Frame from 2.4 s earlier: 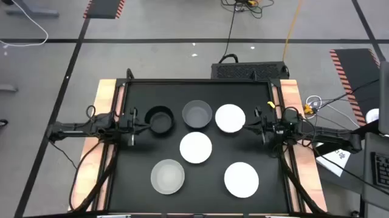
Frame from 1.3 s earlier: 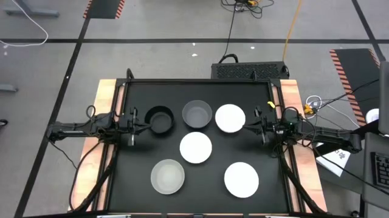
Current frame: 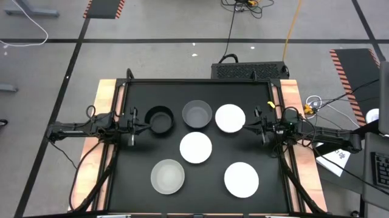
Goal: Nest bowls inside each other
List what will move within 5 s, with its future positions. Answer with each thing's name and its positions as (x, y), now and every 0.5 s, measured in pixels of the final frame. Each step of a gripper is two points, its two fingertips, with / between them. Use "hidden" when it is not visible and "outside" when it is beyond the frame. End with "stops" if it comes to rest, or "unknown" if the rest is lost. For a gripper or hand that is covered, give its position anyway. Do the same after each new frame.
left gripper: (150, 125)/(150, 127) (150, 124)/(150, 125) (149, 123)/(149, 124) (148, 122)/(148, 123) (146, 118)/(146, 120) (143, 115)/(143, 116) (144, 116)/(144, 117) (147, 117)/(147, 118) stops
right gripper: (243, 125)/(243, 127) (243, 125)/(243, 127) (243, 125)/(243, 127) (243, 125)/(243, 127) (245, 124)/(245, 126) (248, 123)/(247, 125) (243, 119)/(243, 121) (241, 115)/(240, 117) (244, 109)/(241, 112) (242, 109)/(243, 116) (240, 110)/(244, 118)

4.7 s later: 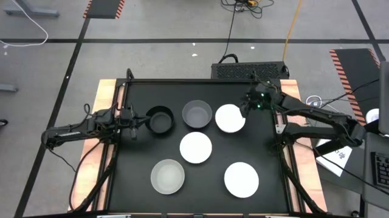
white bowl: (230, 118) (230, 118) (230, 118) (230, 118) (229, 117) (227, 116) (229, 119) (233, 125) (233, 136) (230, 144) (220, 145)
right gripper: (241, 110)/(244, 117) (239, 111)/(244, 118) (238, 112)/(243, 119) (237, 112)/(242, 119) (236, 112)/(240, 117) (236, 111)/(238, 114) (236, 110)/(237, 112) (238, 110)/(237, 111) (236, 120)/(236, 121) (231, 127)/(231, 128) (219, 128)/(219, 129)

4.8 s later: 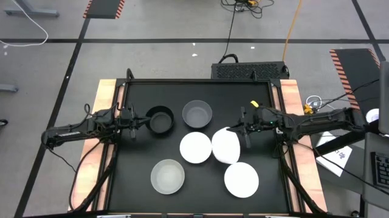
white bowl: (226, 145) (210, 145) (198, 144) (199, 144) (201, 145) (201, 145) (203, 146) stops
white bowl: (196, 147) (196, 147) (196, 147) (197, 147) (199, 147) (200, 147) (202, 147) stops
right gripper: (227, 128)/(227, 130) (207, 127)/(207, 128) (196, 128)/(196, 130) (202, 134)/(203, 135) (208, 139)/(209, 140) (208, 139)/(210, 140) (210, 140)/(211, 141) stops

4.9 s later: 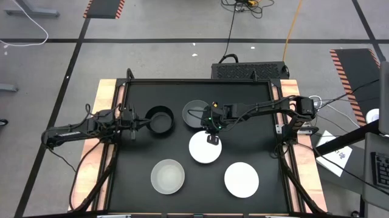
left gripper: (151, 120)/(151, 121) (151, 120)/(151, 121) (151, 120)/(151, 121) (151, 120)/(151, 121) (151, 120)/(151, 121) (151, 119)/(151, 120) (148, 113)/(149, 116) (144, 101)/(148, 110) (145, 107)/(150, 111) (146, 112)/(151, 112) (148, 117)/(153, 113)
right gripper: (213, 140)/(213, 143) (213, 137)/(212, 142) (213, 131)/(218, 140) (220, 130)/(224, 131) (235, 128)/(235, 130) (236, 128)/(236, 129) (236, 128)/(236, 130) (236, 129)/(236, 130) stops

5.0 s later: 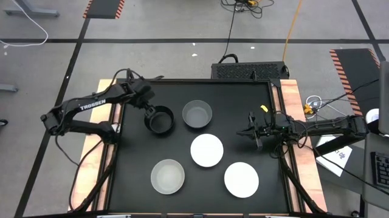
black bowl: (159, 120) (159, 120) (159, 120) (160, 121) (160, 121) (160, 120) (160, 117) (160, 114) (161, 123) (162, 131) (162, 133)
left gripper: (148, 117)/(153, 113) (148, 119)/(155, 114) (148, 119)/(154, 114) (149, 119)/(153, 117) (150, 120)/(153, 118) (150, 119)/(153, 117) (150, 116)/(152, 114) (149, 113)/(151, 111) (156, 111)/(156, 110) (157, 118)/(157, 117) (157, 120)/(157, 119)

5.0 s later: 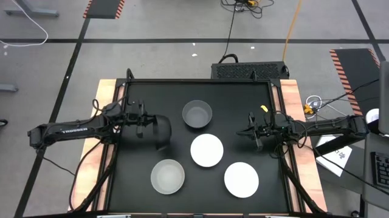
white bowl: (207, 150) (207, 150) (207, 150) (207, 150) (207, 150) (199, 151) (199, 155) (198, 159) stops
white bowl: (207, 151) (207, 151) (207, 151) (207, 151) (207, 151) (199, 152) (199, 156) (198, 160) stops
black bowl: (162, 133) (170, 137) (186, 142) (205, 146) (205, 149) (198, 150) (198, 154) (197, 158) stops
left gripper: (157, 120)/(157, 119) (166, 124)/(166, 123) (182, 129)/(183, 128) (200, 134)/(202, 133) (193, 142)/(195, 142) (191, 144)/(193, 144) (192, 148)/(194, 148) (193, 152)/(194, 153) (192, 154)/(197, 162) (191, 153)/(198, 162) (190, 153)/(195, 160)

